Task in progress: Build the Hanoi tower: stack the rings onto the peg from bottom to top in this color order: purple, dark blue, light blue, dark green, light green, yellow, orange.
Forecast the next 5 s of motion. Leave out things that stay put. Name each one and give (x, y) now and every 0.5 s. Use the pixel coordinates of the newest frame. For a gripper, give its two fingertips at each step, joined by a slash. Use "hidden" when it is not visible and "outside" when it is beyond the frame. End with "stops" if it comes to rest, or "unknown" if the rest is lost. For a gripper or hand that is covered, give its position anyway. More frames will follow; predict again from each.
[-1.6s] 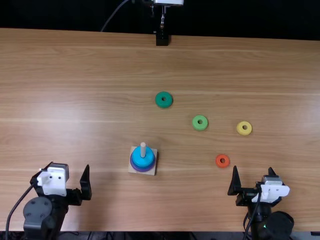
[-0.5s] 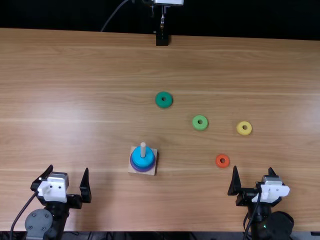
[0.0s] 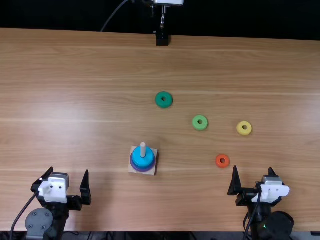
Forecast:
robot's right gripper: (235, 167)/(268, 168) (235, 167)/(268, 167) (235, 167)/(268, 167) (235, 168)/(268, 169) (252, 157)/(292, 156) (208, 115)/(246, 103) (181, 85)/(212, 80) (160, 92)/(188, 87) (157, 98)/(183, 93) (148, 96)/(174, 91) (146, 101)/(172, 96)

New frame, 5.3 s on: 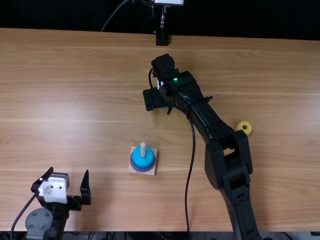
dark green ring: hidden hidden hidden (167, 104) hidden (143, 136) hidden hidden hidden hidden hidden
robot's right gripper: (147, 101)/(172, 96) (151, 100)/(167, 97) (149, 106)/(166, 102) (151, 110)/(169, 102) (137, 125)/(156, 114) (139, 153)/(157, 139) (138, 157)/(155, 143) (137, 156)/(155, 142) (132, 152)/(149, 138) stops

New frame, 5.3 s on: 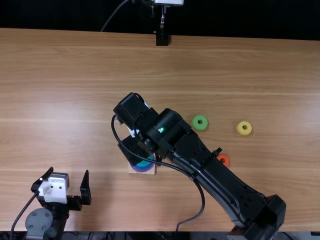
robot's right gripper: (127, 152)/(148, 136) (122, 143)/(149, 126) (158, 112)/(190, 105) (177, 113)/(207, 111) (180, 105)/(208, 103) (185, 113)/(213, 111) (185, 120)/(212, 118) (185, 122)/(211, 121) (191, 122)/(206, 121) (191, 124)/(206, 122) (188, 124)/(205, 120)

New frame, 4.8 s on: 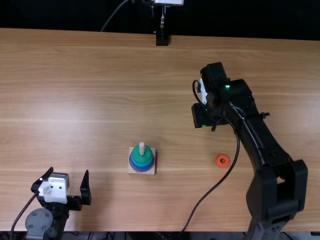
light green ring: (206, 119) hidden hidden hidden hidden hidden hidden hidden (142, 152) stops
robot's right gripper: (194, 121)/(211, 118) (173, 129)/(190, 122) (145, 142)/(161, 131) (135, 151)/(152, 139) (134, 150)/(151, 138) (133, 148)/(149, 137) (132, 149)/(149, 138) (131, 151)/(149, 138) (123, 147)/(148, 130) (152, 108)/(182, 98) (201, 113)/(231, 113)

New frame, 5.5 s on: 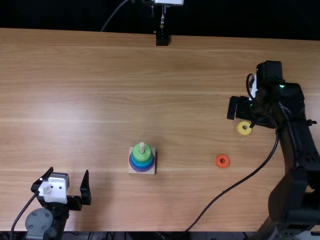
robot's right gripper: (229, 112)/(258, 118) (230, 110)/(258, 116) (231, 114)/(258, 120) (230, 119)/(257, 126) (230, 121)/(256, 128) (236, 125)/(250, 128) (237, 122)/(252, 124) (207, 119)/(222, 116) (171, 129)/(186, 120) (151, 139)/(165, 127) (142, 143)/(156, 130)

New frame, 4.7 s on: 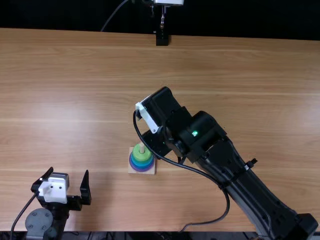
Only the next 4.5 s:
robot's right gripper: (146, 141)/(160, 129) (140, 144)/(154, 131) (134, 149)/(147, 135) (133, 149)/(146, 136) (132, 151)/(145, 138) (128, 153)/(148, 134) (130, 134)/(158, 119) (175, 137)/(206, 131) (194, 150)/(224, 148) (210, 151)/(239, 151)

